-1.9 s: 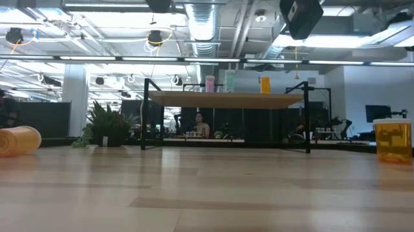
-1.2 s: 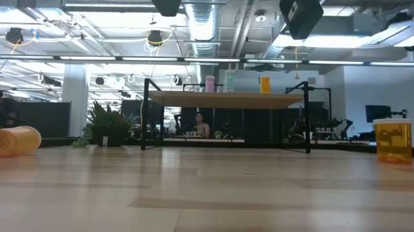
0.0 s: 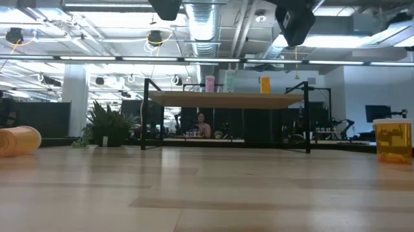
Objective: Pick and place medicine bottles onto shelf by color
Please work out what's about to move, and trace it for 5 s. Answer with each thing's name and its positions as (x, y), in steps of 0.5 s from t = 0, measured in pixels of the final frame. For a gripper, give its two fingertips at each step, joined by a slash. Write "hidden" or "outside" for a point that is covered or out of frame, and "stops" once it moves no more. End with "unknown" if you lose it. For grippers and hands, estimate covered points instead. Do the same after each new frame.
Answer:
pink medicine bottle: hidden hidden hidden hidden hidden hidden hidden hidden (227, 12) (217, 41) (209, 58)
robot's left gripper: outside outside outside outside outside outside outside outside outside (219, 35)/(222, 31) (208, 53)/(211, 50)
robot's right gripper: outside outside outside outside outside outside outside outside/(232, 24) outside/(277, 36) (284, 51)/(286, 67) (269, 75)/(273, 82)

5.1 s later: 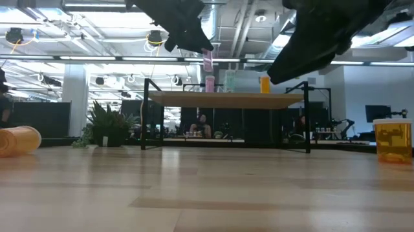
pink medicine bottle: (208, 59) (210, 79) stops
robot's left gripper: (208, 54)/(211, 52) (211, 71)/(215, 70) (210, 75)/(214, 74) (210, 79)/(214, 78) (208, 79)/(215, 77) (199, 72)/(207, 69) (183, 53)/(190, 50) (126, 69)/(130, 58) (116, 98)/(118, 89) (86, 107)/(91, 99) (30, 123)/(48, 114)
robot's right gripper: (269, 75)/(273, 82) (267, 75)/(272, 82) (268, 76)/(272, 83) (268, 76)/(272, 83) (268, 76)/(272, 83) (269, 75)/(273, 83) (270, 71)/(273, 80) (273, 70)/(275, 80) (276, 74)/(277, 82) (286, 96)/(288, 98) (294, 102)/(296, 102)

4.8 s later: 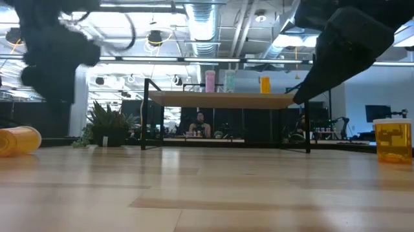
short orange medicine bottle: (17, 141) (17, 141) (25, 141) (36, 140) (46, 139) (133, 94) (179, 41) (188, 73) (184, 79) (181, 83) (181, 84)
robot's left gripper: (60, 112)/(69, 104) (26, 120)/(48, 111) (9, 134)/(37, 132) (20, 151)/(45, 148) (47, 151)/(62, 147) (139, 101)/(148, 93) (179, 40)/(188, 36) (187, 69)/(196, 68) (179, 76)/(188, 75) (180, 84)/(189, 83) (179, 87)/(188, 86)

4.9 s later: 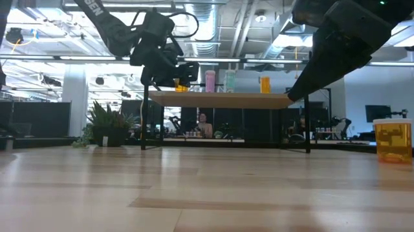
robot's left gripper: (179, 87)/(189, 86) (178, 87)/(190, 87) (181, 87)/(192, 86) (179, 84)/(191, 83) (180, 86)/(192, 85) (179, 88)/(192, 87) (176, 88)/(193, 87) (175, 73)/(192, 71) (181, 41)/(198, 35) (200, 19)/(214, 5) (227, 8)/outside
robot's right gripper: (289, 98)/(291, 99) (289, 98)/(291, 99) (289, 98)/(291, 99) (289, 97)/(291, 99) (288, 97)/(291, 99) (288, 97)/(291, 99) (288, 97)/(291, 99) (288, 97)/(291, 99) (288, 97)/(290, 98) (329, 39)/(331, 48) (368, 21)/(367, 38)

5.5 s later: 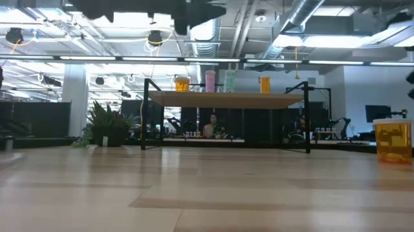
large orange medicine bottle: (393, 140) (393, 140) (393, 140) (393, 140) (392, 140) (387, 138) (378, 127) (336, 103) (306, 90) (290, 79) (272, 61)
robot's left gripper: (226, 10)/outside (212, 20)/(217, 7) (209, 19)/(214, 8) (201, 13)/(205, 1) (201, 14)/(205, 3) (201, 15)/(205, 4) (204, 18)/(206, 4) (226, 28)/(229, 12) (258, 39)/(266, 17) (269, 43)/(277, 27) (272, 43)/(275, 24)
robot's right gripper: (406, 73)/(407, 90) outside outside outside (389, 143)/(398, 146) (379, 142)/(386, 144) (369, 129)/(375, 133) (322, 101)/(327, 104) (297, 93)/(302, 94) (280, 78)/(285, 82) (259, 57)/(262, 67)

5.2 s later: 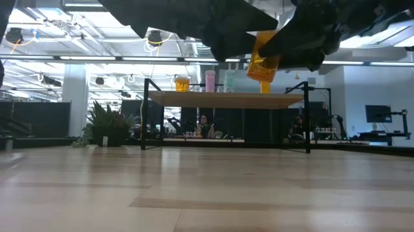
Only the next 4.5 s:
large orange medicine bottle: (265, 54) (265, 53) (264, 52) (263, 50) (214, 24) (187, 53) (180, 67) (177, 75) (178, 76) (179, 72)
robot's left gripper: (271, 45)/(275, 26) (271, 44)/(273, 33) (271, 44)/(273, 33) (265, 39)/(269, 28) (213, 15)/(222, 10) (184, 44)/(194, 42) (174, 64)/(184, 61) (172, 69)/(182, 65) (172, 71)/(181, 68) (173, 64)/(184, 61)
robot's right gripper: (258, 56)/(261, 66) (258, 56)/(261, 66) (259, 55)/(261, 66) (265, 60)/(267, 73) (295, 33)/(294, 50) (298, 35)/(297, 51) (298, 36)/(297, 51) (294, 38)/(294, 53) stops

